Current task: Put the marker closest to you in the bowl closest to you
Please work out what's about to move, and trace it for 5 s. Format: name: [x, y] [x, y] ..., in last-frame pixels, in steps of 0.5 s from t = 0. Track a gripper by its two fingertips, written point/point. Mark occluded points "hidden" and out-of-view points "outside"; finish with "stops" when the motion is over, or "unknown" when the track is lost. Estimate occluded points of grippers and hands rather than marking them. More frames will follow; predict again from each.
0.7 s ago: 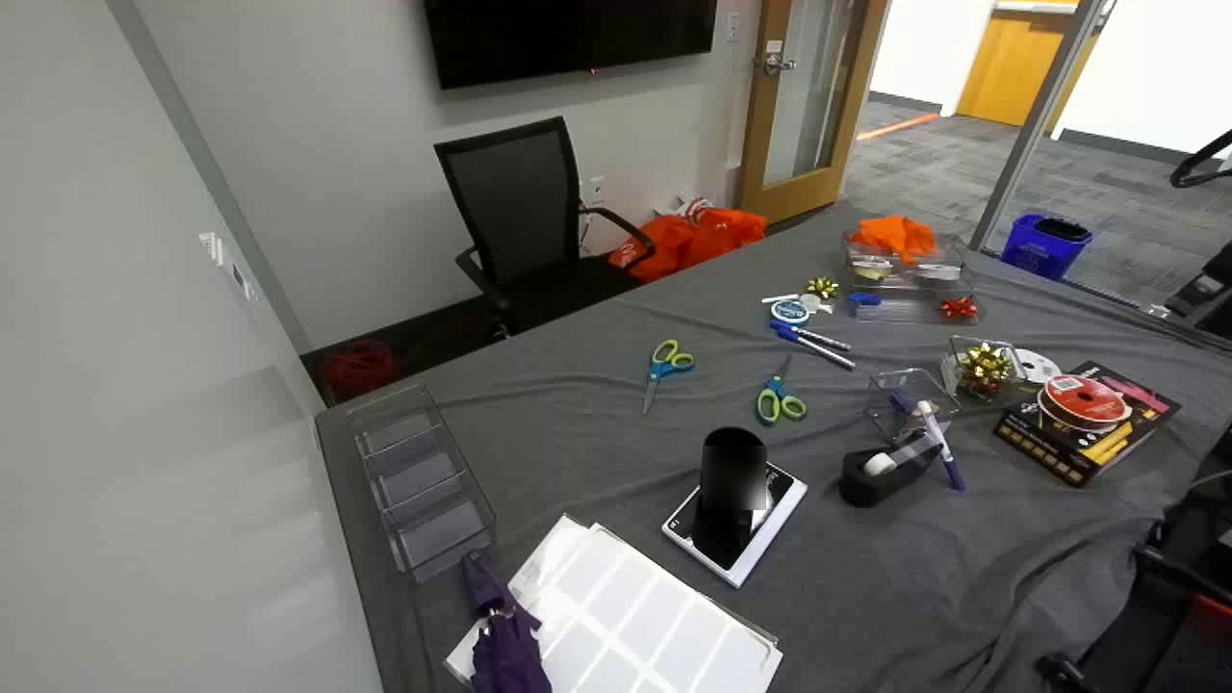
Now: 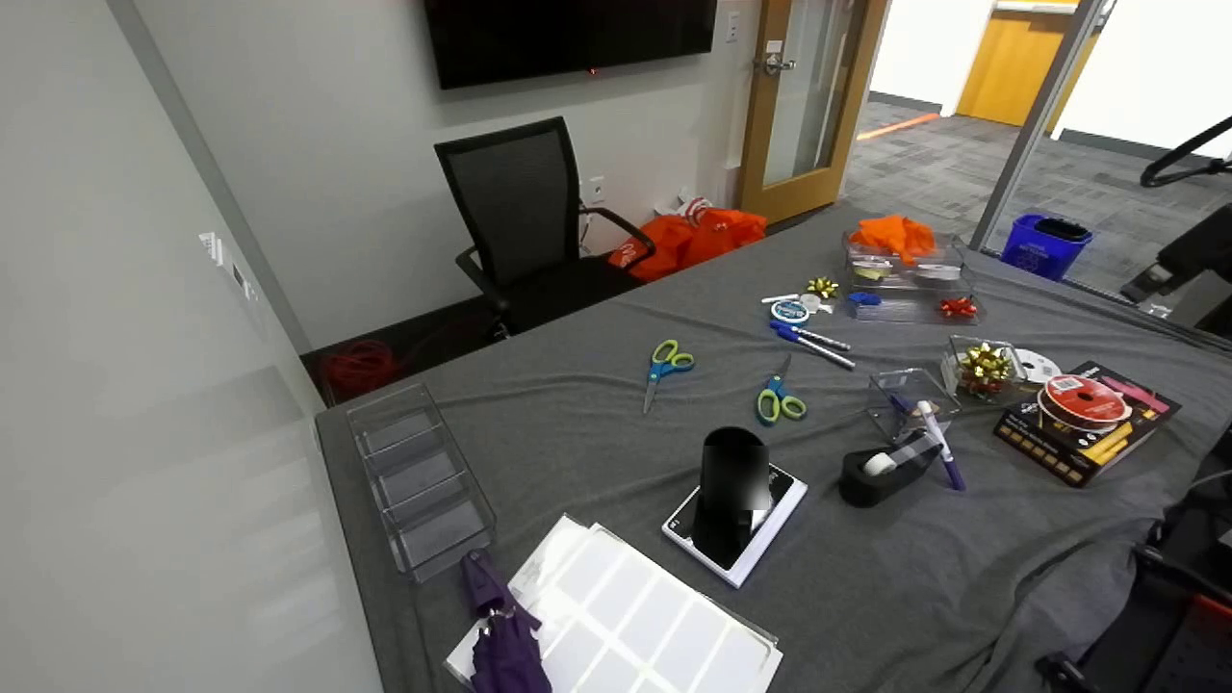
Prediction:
gripper: [1159, 286]/[1136, 295] [1050, 309]/[1002, 318] [1015, 383]/[959, 389] [1010, 404]/[954, 416] [986, 403]/[937, 422] [961, 406]/[915, 423] [948, 407]/[904, 424] [938, 413]/[907, 425] [925, 411]/[916, 414] [925, 411]/[917, 414] [942, 405]/[935, 408]

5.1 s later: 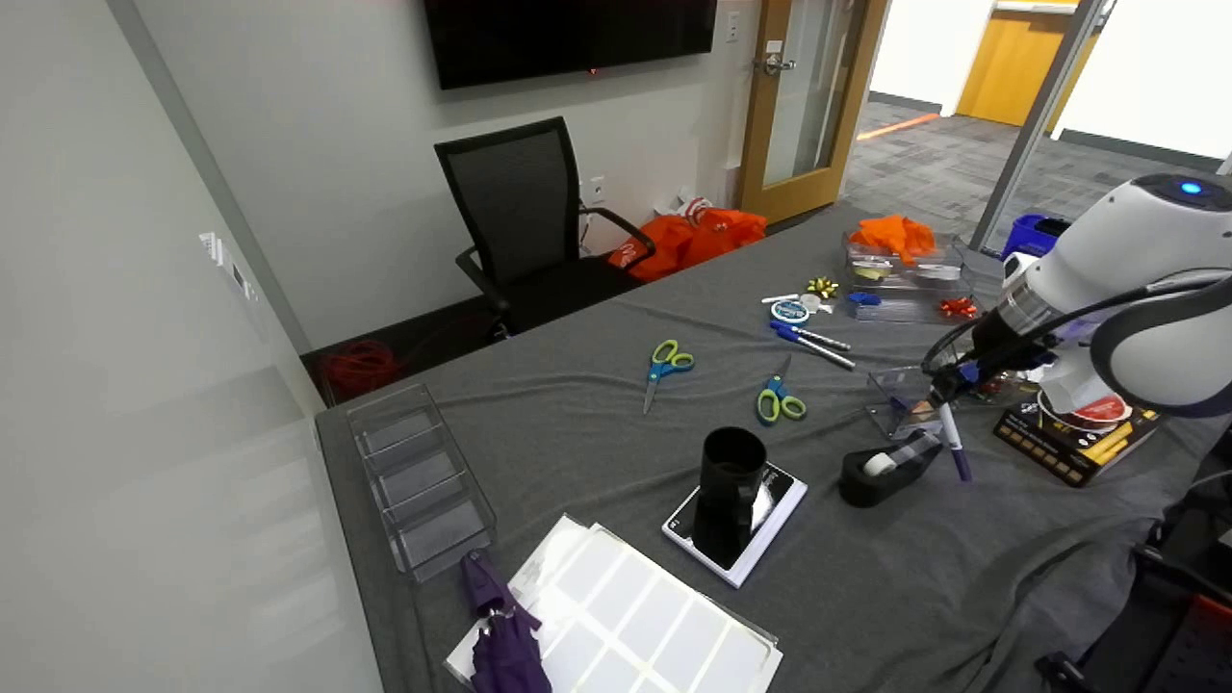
white marker with purple cap: [953, 435] [947, 357] [942, 291] [948, 305] [941, 324] [931, 332] [924, 346] [911, 360] [893, 370] [887, 381] [887, 381]
gripper: [941, 398]/[933, 401] [927, 300]/[919, 302] [949, 247]/[940, 249] [953, 271]/[945, 274] [944, 293]/[936, 296] [935, 299]/[926, 301] [929, 310]/[921, 312] [915, 334]/[907, 336] [921, 339]/[891, 348] [929, 343]/[882, 359] [963, 372]/[916, 391]

